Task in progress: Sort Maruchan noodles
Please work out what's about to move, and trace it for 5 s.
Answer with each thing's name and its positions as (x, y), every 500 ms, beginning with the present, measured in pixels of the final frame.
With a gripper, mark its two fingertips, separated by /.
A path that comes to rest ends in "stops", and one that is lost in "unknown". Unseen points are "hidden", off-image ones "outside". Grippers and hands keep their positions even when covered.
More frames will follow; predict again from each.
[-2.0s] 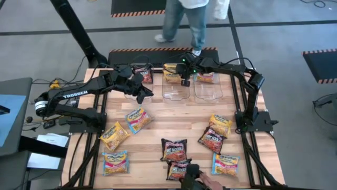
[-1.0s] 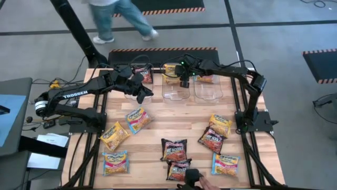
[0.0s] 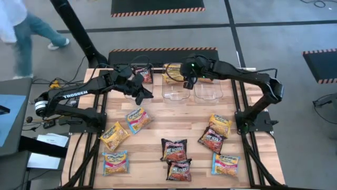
robot's left gripper: (152, 94)/(153, 97) (152, 107)/(152, 110) (150, 125)/(149, 128) (144, 136)/(142, 140) (139, 142)/(137, 146) (140, 142)/(138, 146) stops
robot's right gripper: (181, 75)/(182, 68) (177, 86)/(179, 79) (174, 110)/(175, 102) (175, 125)/(176, 118) (171, 136)/(172, 128) (168, 147)/(168, 138) (172, 147)/(173, 139) (172, 145)/(173, 137) (172, 145)/(172, 137) (171, 144)/(171, 136) (170, 146)/(171, 139)

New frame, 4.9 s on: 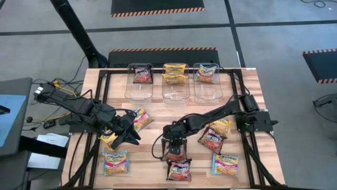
black fire noodle packet: (174, 150) (176, 149) (176, 148) (174, 144) (172, 135) (168, 125) (166, 115) (165, 110) (167, 111) (166, 113) (164, 115)
robot's left gripper: (141, 140)/(139, 144) (140, 140)/(139, 144) (140, 140)/(138, 144) (140, 139)/(139, 143) (142, 134)/(141, 138) (146, 117)/(147, 121) (149, 103)/(151, 106) (153, 104)/(153, 107) (155, 106)/(155, 110) stops
robot's right gripper: (170, 146)/(171, 139) (171, 147)/(172, 139) (172, 144)/(173, 143) (169, 141)/(169, 141) (167, 135)/(167, 135) (165, 123)/(165, 123) (163, 111)/(163, 111) (161, 107)/(161, 107) (163, 108)/(163, 108) (163, 111)/(163, 111) (160, 112)/(160, 112)

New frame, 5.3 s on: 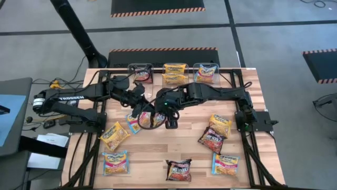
black fire noodle packet: (163, 116) (160, 116) (158, 116) (156, 116) (155, 114) (152, 102) (147, 88) (146, 78) (142, 79) (138, 84) (135, 86)
robot's left gripper: (154, 107)/(154, 110) (153, 110)/(153, 114) (154, 110)/(153, 113) (154, 110)/(154, 110) (154, 109)/(154, 109) (147, 100)/(147, 100) (145, 84)/(145, 84) (142, 72)/(142, 72) (136, 71)/(136, 71) (139, 68)/(139, 68) (138, 59)/(140, 60)
robot's right gripper: (160, 113)/(160, 113) (157, 112)/(157, 112) (155, 111)/(155, 111) (155, 110)/(155, 110) (155, 110)/(155, 106) (159, 100)/(160, 94) (169, 88)/(169, 81) (176, 79)/(176, 72) (177, 74)/(177, 68) (176, 71)/(177, 65) (178, 69)/(180, 63)

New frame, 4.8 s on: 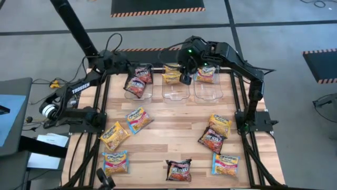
black fire noodle packet: (135, 86) (135, 86) (135, 86) (135, 86) (135, 86) (135, 86) (136, 86) (136, 87) (137, 88) (138, 83) (141, 77)
robot's left gripper: (138, 62)/(139, 63) (136, 61)/(140, 63) (134, 67)/(137, 69) (129, 68)/(133, 70) (130, 72)/(134, 73) (129, 73)/(134, 74) (131, 77)/(135, 78) (134, 81)/(137, 82) (137, 82)/(137, 82) (139, 81)/(139, 81) (139, 71)/(139, 71)

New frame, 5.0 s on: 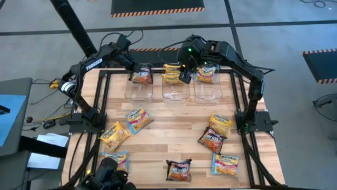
robot's left gripper: (139, 71)/(139, 71) (142, 71)/(142, 71) (142, 76)/(142, 76) (142, 77)/(142, 77) (139, 78)/(142, 78) (138, 73)/(141, 73) (145, 68)/(146, 68) (142, 68)/(143, 70) (141, 79)/(141, 80) (142, 90)/(142, 91) (144, 93)/(144, 95)
robot's right gripper: (177, 69)/(179, 63) (177, 71)/(179, 65) (177, 71)/(179, 65) (176, 72)/(178, 66) (175, 74)/(177, 68) (175, 75)/(177, 69) (179, 83)/(181, 77) (186, 97)/(186, 91) (191, 115)/(189, 110) (208, 126)/(208, 121) (216, 126)/(218, 121)

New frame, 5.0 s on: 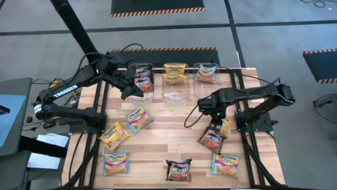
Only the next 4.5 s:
yellow Maruchan noodle packet: (220, 126) (220, 126) (221, 126) (222, 126) (223, 126) (220, 122) (211, 109) (199, 93) (183, 75) (173, 64)
robot's right gripper: (216, 126)/(218, 121) (222, 128)/(224, 121) (220, 131)/(224, 124) (222, 128)/(223, 127) (223, 126)/(223, 126) (226, 124)/(226, 124) (220, 116)/(220, 116) (202, 98)/(202, 98) (188, 76)/(188, 76) (177, 60)/(177, 60)

